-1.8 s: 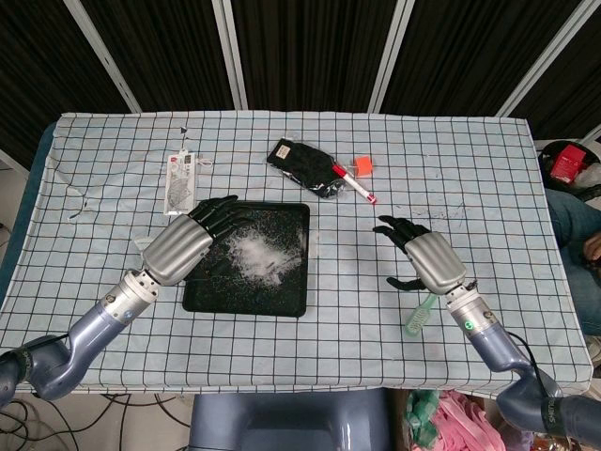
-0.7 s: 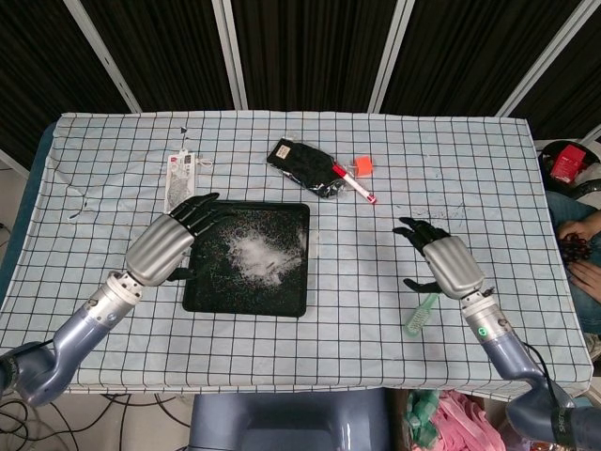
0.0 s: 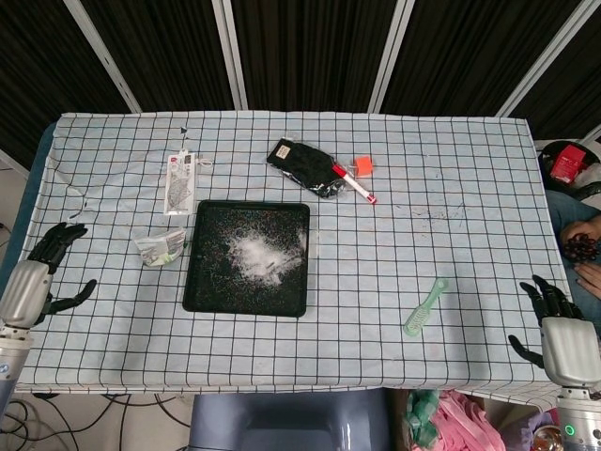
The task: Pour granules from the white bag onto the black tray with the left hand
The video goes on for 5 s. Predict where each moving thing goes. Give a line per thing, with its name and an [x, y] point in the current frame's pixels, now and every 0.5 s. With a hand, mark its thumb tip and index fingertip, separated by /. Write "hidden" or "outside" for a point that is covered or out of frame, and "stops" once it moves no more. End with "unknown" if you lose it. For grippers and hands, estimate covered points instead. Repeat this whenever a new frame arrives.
white plastic bag: [161, 247] [161, 247] [161, 247] [162, 248] [169, 256] [165, 250] [162, 244] [147, 235] [167, 229] [204, 227] [215, 226]
left robot hand: [95, 280]/[87, 229] [85, 288]/[77, 241] [130, 277]/[124, 232] [166, 267]/[164, 224] [177, 266]/[179, 228] [171, 257]/[172, 232] [168, 248]/[167, 234] [152, 239]/[153, 226] [170, 235]/[176, 214] [198, 236]/[202, 212] [205, 236]/[212, 209]
right robot hand: [510, 336]/[520, 283] [518, 332]/[535, 280] [521, 330]/[539, 278] [518, 331]/[536, 278] [516, 332]/[533, 279] [515, 331]/[532, 279] [514, 331]/[531, 279] [518, 331]/[536, 278] stops
person's right hand: [567, 241]/[562, 244] [562, 236]/[559, 240] [568, 242]/[565, 246] [564, 238]/[561, 242] [565, 236]/[562, 241] [566, 242]/[561, 243] [566, 245]/[559, 243] [571, 236]/[564, 243] [586, 259]/[589, 268] [577, 253]/[572, 251] outside

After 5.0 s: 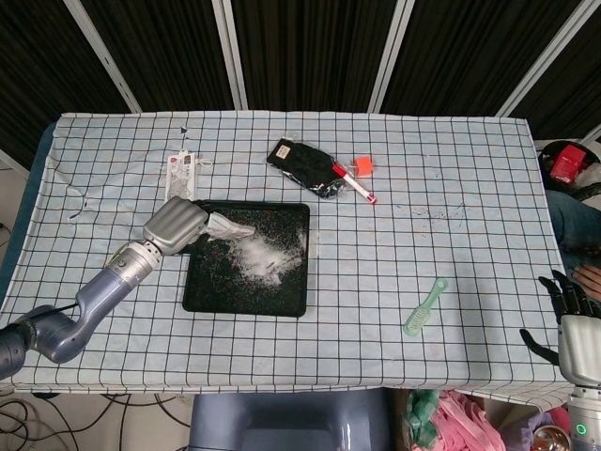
white plastic bag: [215, 226] [216, 229] [216, 228] [221, 227] [221, 222] [203, 213] [154, 220] [130, 233] [144, 240] [152, 238] [158, 237]
left robot hand: [205, 236]/[212, 209] [206, 240]/[215, 212] [206, 239]/[215, 210] [210, 237]/[219, 208] [213, 232]/[218, 204] [202, 222]/[204, 196] [158, 226]/[160, 200] [137, 238]/[134, 221] [151, 244]/[146, 230] [158, 243]/[154, 229] [164, 242]/[159, 228]

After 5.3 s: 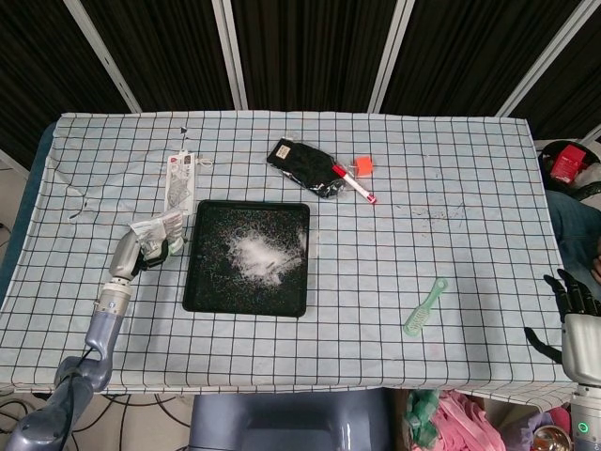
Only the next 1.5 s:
left robot hand: [165, 241]/[161, 226] [173, 251]/[171, 225] [164, 261]/[165, 223] [148, 270]/[149, 227]

